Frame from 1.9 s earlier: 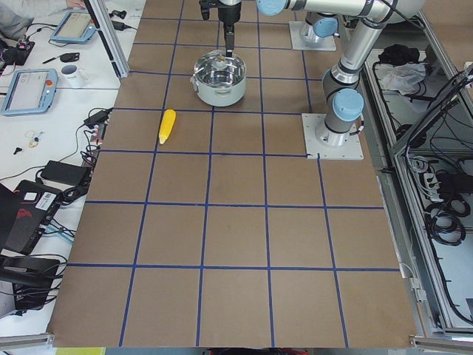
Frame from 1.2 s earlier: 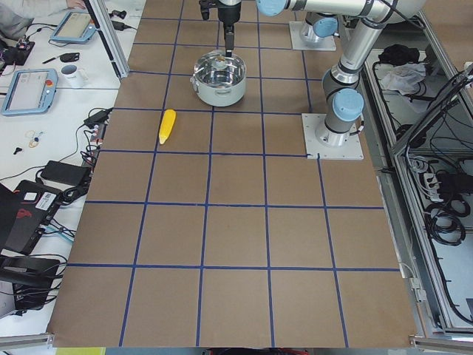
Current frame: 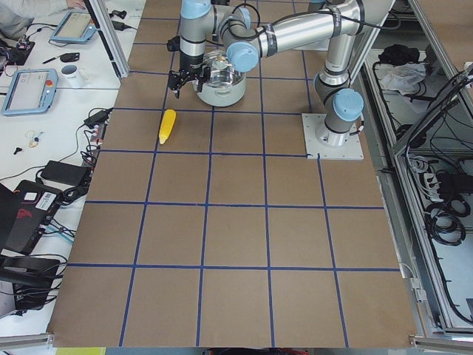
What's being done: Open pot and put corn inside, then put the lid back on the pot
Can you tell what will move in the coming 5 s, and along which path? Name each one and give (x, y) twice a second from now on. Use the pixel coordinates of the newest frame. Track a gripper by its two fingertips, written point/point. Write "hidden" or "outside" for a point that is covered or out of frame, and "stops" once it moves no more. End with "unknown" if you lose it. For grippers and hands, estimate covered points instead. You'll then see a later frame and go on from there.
yellow corn cob: (167, 126) (167, 126) (167, 126) (167, 126) (167, 126) (167, 125) (167, 122) (166, 120) (174, 107) (190, 82) (206, 58)
glass pot lid: (220, 68) (220, 68) (220, 68) (220, 68) (220, 68) (220, 60) (221, 40) (222, 20) (222, 9) hidden hidden
robot's left gripper: (178, 98)/(198, 93) (167, 115)/(188, 112) (163, 125)/(183, 123) (157, 127)/(178, 127) (154, 127)/(174, 127) (156, 130)/(175, 130) (157, 132)/(175, 131) (161, 131)/(170, 132) (165, 111)/(174, 111) (186, 75)/(194, 75) (202, 62)/(208, 61)
robot's right gripper: (215, 43)/(221, 36) (218, 57)/(223, 49) (213, 66)/(220, 58) (214, 68)/(220, 60) (217, 67)/(221, 62) (217, 66)/(221, 61) (217, 56)/(221, 51) (217, 23)/(221, 19) outside outside outside

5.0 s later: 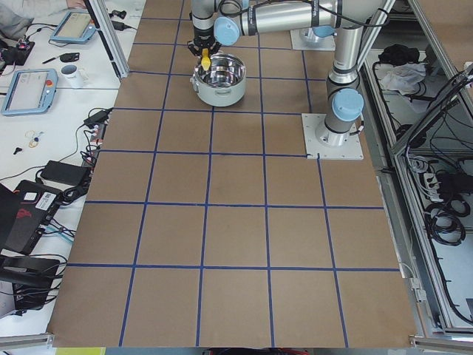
yellow corn cob: (205, 58) (209, 63) (213, 68) (214, 72) (217, 75) (223, 76) stops
glass pot lid: hidden hidden hidden hidden hidden hidden hidden hidden (222, 45) (220, 56) (220, 64)
robot's left gripper: (201, 61)/(208, 61) (210, 71)/(216, 69) (212, 73)/(218, 72) (209, 74)/(216, 72) (203, 73)/(219, 68) (203, 70)/(221, 65) (200, 56)/(219, 52) (196, 48)/(214, 40) (207, 52)/(215, 38) (211, 57)/(210, 42) (212, 55)/(208, 38)
robot's right gripper: outside outside outside outside outside outside outside (217, 27)/(221, 23) (215, 46)/(220, 43) (215, 56)/(220, 53) (216, 59)/(221, 55)

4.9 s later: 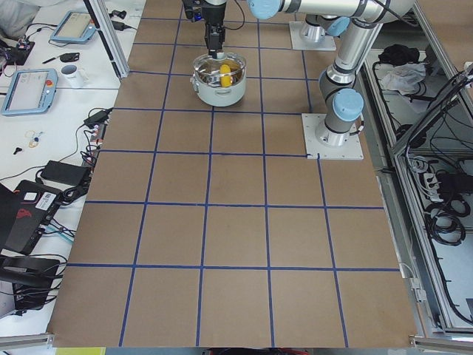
robot's right gripper: (216, 59)/(221, 55) (217, 60)/(222, 56) (218, 61)/(222, 56) (217, 61)/(222, 57) (217, 62)/(222, 58) (219, 64)/(224, 60) (219, 64)/(224, 59) (218, 63)/(222, 58) (215, 63)/(222, 57) (210, 47)/(218, 40) (213, 3)/outside

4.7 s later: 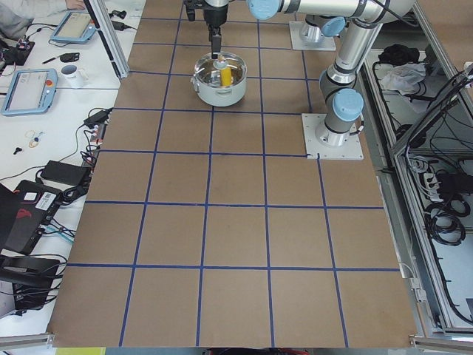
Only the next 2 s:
robot's right gripper: (210, 26)/(217, 19) outside outside outside outside

